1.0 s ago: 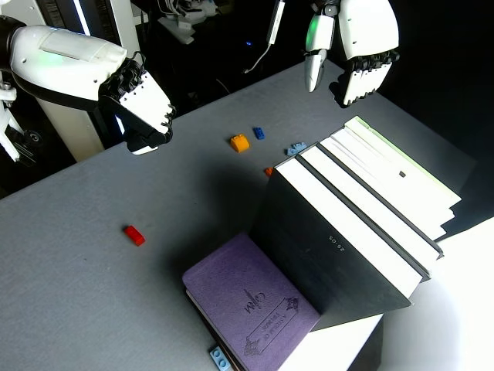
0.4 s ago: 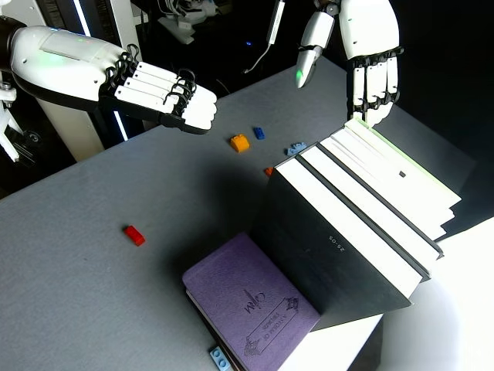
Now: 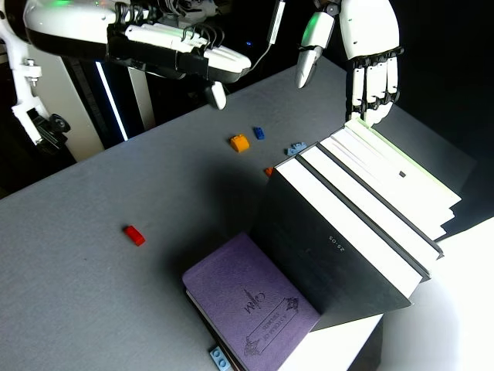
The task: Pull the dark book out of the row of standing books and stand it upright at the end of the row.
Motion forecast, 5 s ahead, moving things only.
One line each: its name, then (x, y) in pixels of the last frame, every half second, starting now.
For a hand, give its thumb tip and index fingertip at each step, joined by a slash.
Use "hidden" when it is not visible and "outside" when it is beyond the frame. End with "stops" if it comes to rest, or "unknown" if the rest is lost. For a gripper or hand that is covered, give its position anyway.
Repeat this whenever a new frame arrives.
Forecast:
black hardcover book labelled 25-04: (340, 232) (340, 232) (340, 232) (340, 232) (334, 218) (315, 195) (293, 176) (278, 177) (270, 189) (265, 201) (264, 205)
left robot hand: (166, 74)/(221, 107) (229, 75)/(268, 116) (289, 93)/(327, 142) (297, 135)/(324, 165) (282, 112)/(316, 147) (243, 90)/(283, 123) (215, 81)/(254, 113) (200, 97)/(226, 130) (188, 119)/(204, 148) (174, 133)/(185, 156) (164, 131)/(177, 151)

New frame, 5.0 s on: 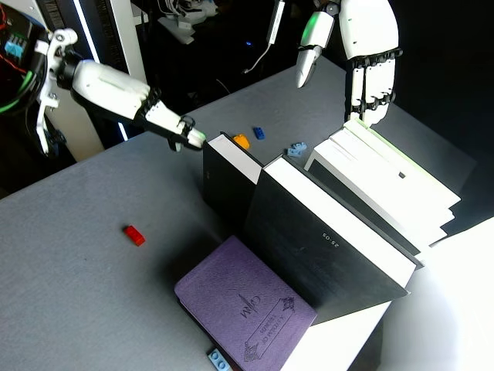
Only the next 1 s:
left robot hand: (164, 131)/(177, 151) (166, 68)/(199, 103) (143, 89)/(144, 131)
right robot hand: (299, 87)/(354, 124) (299, 87)/(354, 124) (303, 88)/(340, 122)

